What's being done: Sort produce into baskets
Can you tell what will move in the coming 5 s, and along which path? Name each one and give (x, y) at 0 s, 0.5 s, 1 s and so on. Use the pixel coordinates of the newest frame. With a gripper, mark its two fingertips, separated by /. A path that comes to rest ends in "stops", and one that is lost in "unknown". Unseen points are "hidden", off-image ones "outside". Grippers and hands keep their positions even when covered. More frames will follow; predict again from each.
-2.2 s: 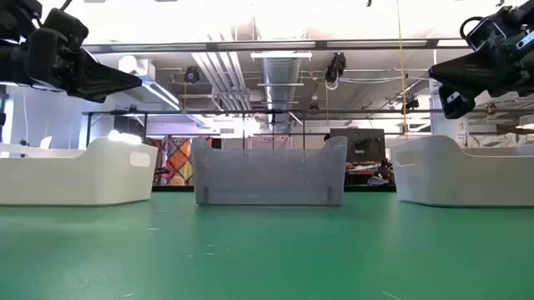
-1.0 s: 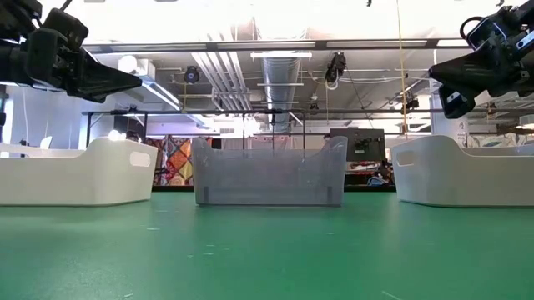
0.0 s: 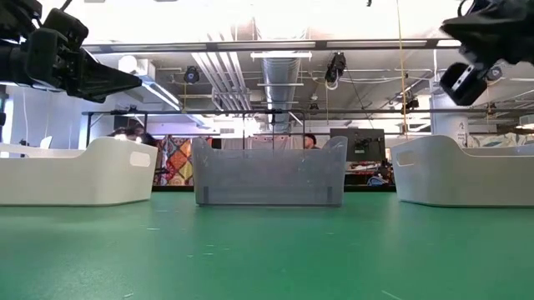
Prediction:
robot's right gripper: (442, 41)/(442, 41) outside outside outside outside outside outside outside (508, 58)/(472, 71) (460, 153)/(441, 152) (443, 166)/(425, 163)

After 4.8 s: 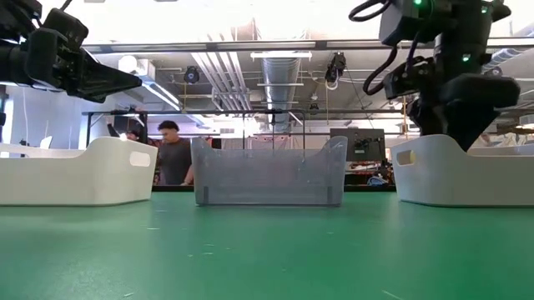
robot's right gripper: (446, 164)/(428, 161) (452, 142)/(434, 142) outside outside outside outside outside (453, 131)/(442, 126) (420, 149)/(416, 141) (397, 83)/(407, 82) (376, 132)/(402, 130)

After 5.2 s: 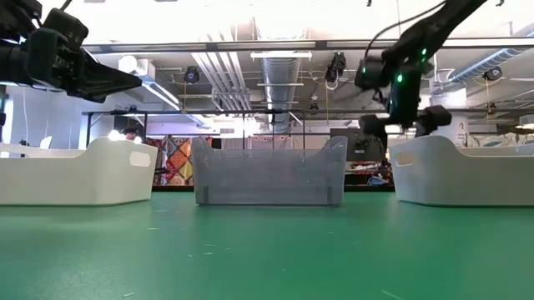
yellow lemon: hidden hidden hidden hidden hidden hidden (419, 119) (422, 135) (424, 148) hidden hidden
robot's right gripper: (388, 150)/(415, 146) (408, 168)/(436, 165) (417, 177)/(445, 176) (426, 177)/(453, 176) (434, 178)/(451, 177) (408, 159)/(425, 156) (404, 116)/(421, 121) (424, 128)/(440, 129) (398, 124)/(423, 126) (313, 47)/(325, 59) (327, 2)/(302, 35)

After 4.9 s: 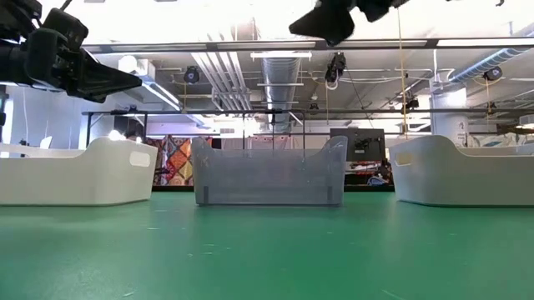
robot's left gripper: (140, 83)/(139, 82) (140, 44)/(139, 42) outside outside outside outside outside outside outside outside outside
robot's right gripper: outside/(293, 29) (367, 16)/(340, 50) (357, 6)/(337, 41) (376, 4)/(343, 48) outside/(333, 6) outside/(332, 28) outside outside outside outside outside/(308, 24)

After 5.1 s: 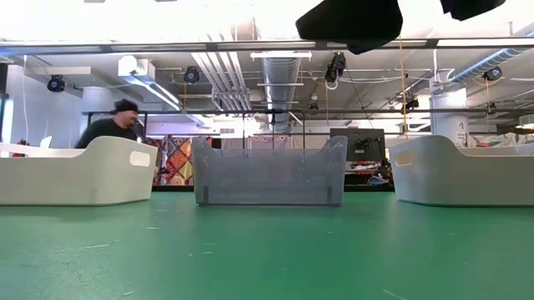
yellow lemon with green stem: hidden (280, 126) (337, 184) (384, 186) (389, 188) (368, 188) (375, 128) (434, 75) (478, 128) hidden hidden
robot's left gripper: outside (296, 144)/(309, 139) (337, 199)/(358, 207) (292, 125)/(299, 122) (240, 67)/(246, 60) (257, 11)/outside (224, 19)/(231, 7) outside (203, 0)/outside outside (196, 49)/(208, 44)
robot's right gripper: outside/(305, 28) (470, 51)/(394, 90) (450, 85)/(402, 102) (396, 117)/(364, 123) (384, 118)/(351, 138) (359, 191)/(341, 185) (347, 128)/(342, 134) (418, 63)/(425, 66) (475, 146)/(490, 143) (464, 126)/(479, 125) (401, 67)/(415, 78)

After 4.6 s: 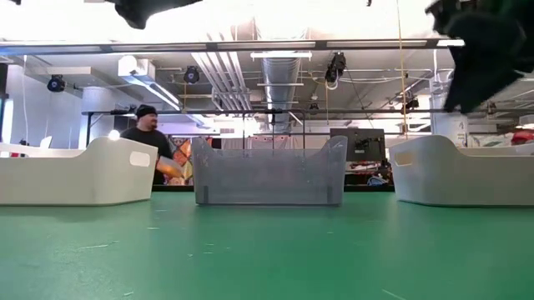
orange-yellow mango: hidden hidden hidden hidden hidden hidden hidden (218, 107) (274, 59) (312, 90) (342, 142)
robot's left gripper: outside (192, 74)/(204, 71) (135, 154)/(151, 158) (140, 158)/(157, 166) (132, 166)/(141, 175) (128, 181)/(136, 190) (142, 183)/(149, 187) (223, 115)/(228, 111) (290, 63)/(291, 43) (320, 125)/(321, 99) (362, 216)/(377, 209)
robot's right gripper: (448, 109)/(464, 110) (391, 60)/(403, 74) (386, 77)/(389, 85) (385, 77)/(387, 82) (388, 82)/(393, 87) (385, 83)/(392, 88) (388, 90)/(395, 94) (392, 76)/(397, 78) outside/(436, 5) outside/(395, 0) (425, 113)/(354, 70)

